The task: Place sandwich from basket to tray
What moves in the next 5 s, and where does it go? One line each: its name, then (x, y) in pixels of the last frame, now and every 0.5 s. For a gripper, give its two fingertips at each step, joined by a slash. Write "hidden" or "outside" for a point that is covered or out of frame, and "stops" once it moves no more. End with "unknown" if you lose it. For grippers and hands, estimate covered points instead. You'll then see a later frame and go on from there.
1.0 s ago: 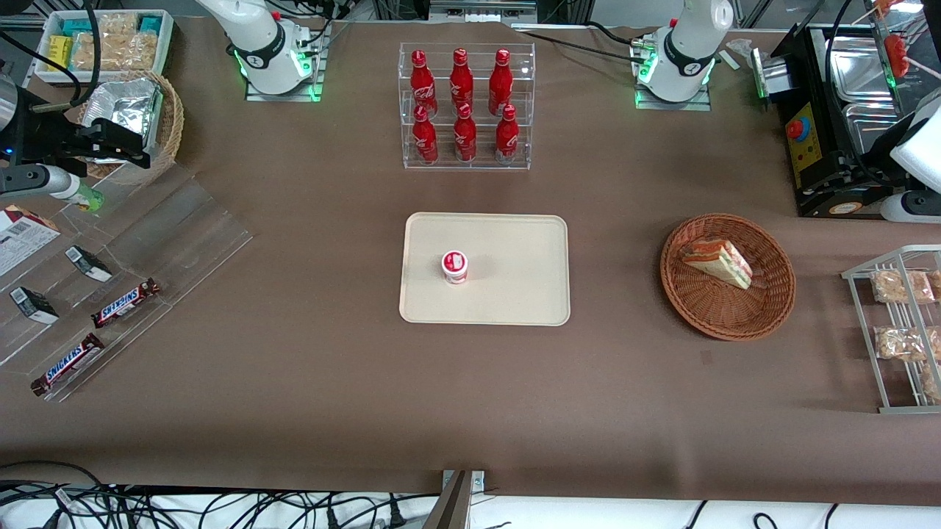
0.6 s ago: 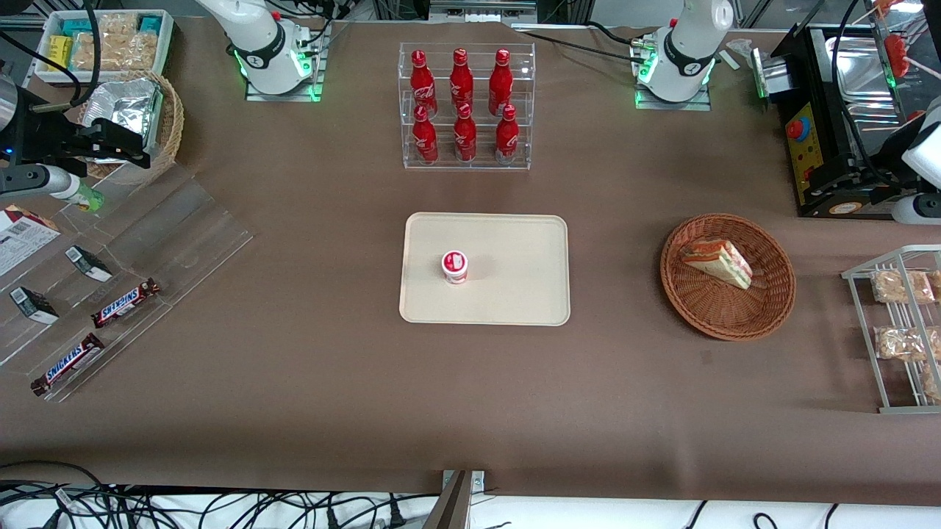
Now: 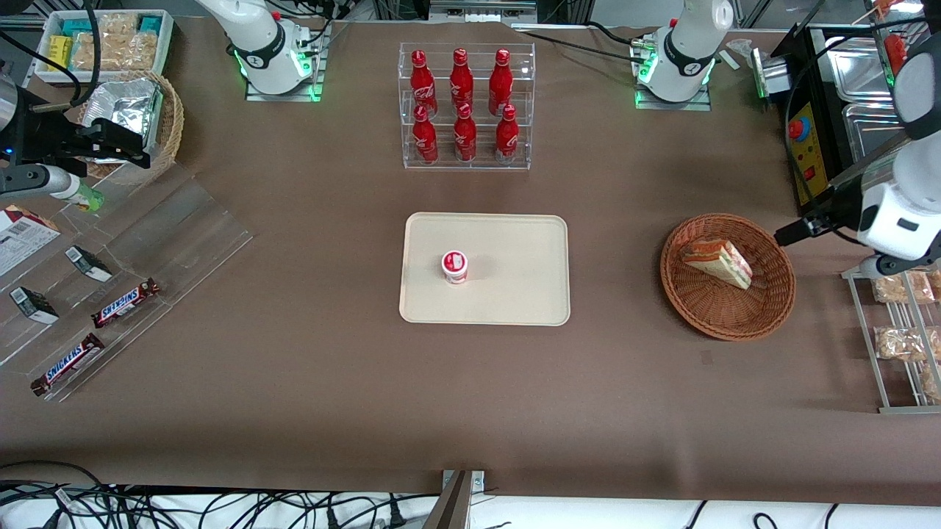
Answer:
wrapped triangular sandwich: (719, 263) (719, 263) (719, 263) (719, 263) (719, 263) (725, 262) (734, 262) (733, 257) (676, 252) (598, 249) (557, 261)
gripper: (779, 240)/(827, 221) (750, 262)/(783, 233) (728, 265)/(750, 234) (717, 265)/(735, 235) (714, 274)/(729, 244) (714, 270)/(722, 255) (724, 258)/(732, 250) (735, 249)/(743, 245) (669, 239)/(679, 238) (590, 228)/(600, 229) (551, 243)/(560, 245)

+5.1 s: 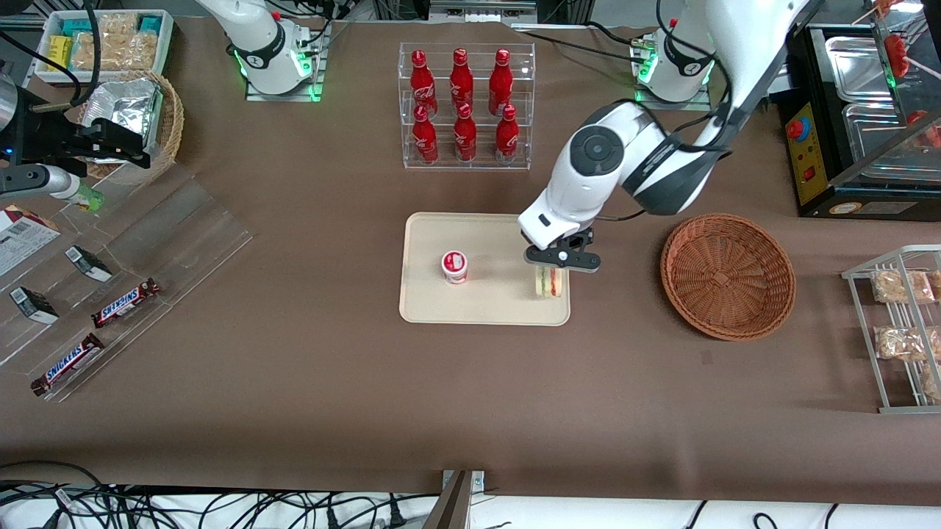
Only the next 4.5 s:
gripper: (544, 249)/(553, 250) (531, 256)/(539, 256) (529, 253)/(536, 254) (523, 254)/(548, 255) (546, 274)/(589, 266) (618, 285)/(664, 266) (657, 277)/(705, 256) (738, 257)/(792, 241) (796, 220)/(856, 218) unknown

